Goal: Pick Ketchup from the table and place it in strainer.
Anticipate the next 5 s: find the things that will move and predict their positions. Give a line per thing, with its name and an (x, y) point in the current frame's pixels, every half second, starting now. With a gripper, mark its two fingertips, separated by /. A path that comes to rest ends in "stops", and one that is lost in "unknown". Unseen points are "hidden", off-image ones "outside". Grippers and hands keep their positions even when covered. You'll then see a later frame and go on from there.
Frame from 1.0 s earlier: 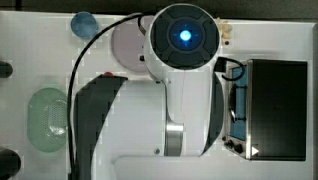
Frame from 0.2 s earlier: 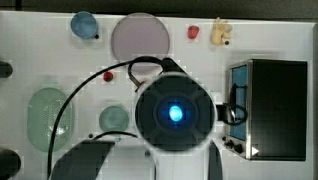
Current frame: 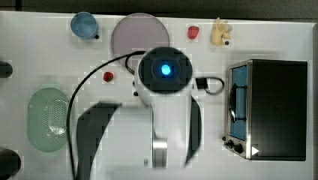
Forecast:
red ketchup bottle: hidden hidden hidden hidden (151, 104) (147, 98) (129, 86) (90, 100) (54, 121) stops
gripper: (172, 110)/(147, 92) (167, 103)/(143, 99) (164, 92)/(141, 95) (162, 100)/(142, 103) (157, 104)/(143, 106) (160, 100)/(144, 103) (144, 89)/(124, 92) (96, 108)/(77, 109) (56, 128)/(37, 127) (54, 130)/(29, 127) (71, 126)/(47, 120)

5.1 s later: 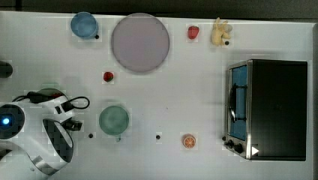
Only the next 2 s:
gripper: (77, 123)/(52, 117) (122, 108)/(98, 92) (188, 118)/(169, 90) (186, 124)/(166, 93) (173, 124)/(152, 94)

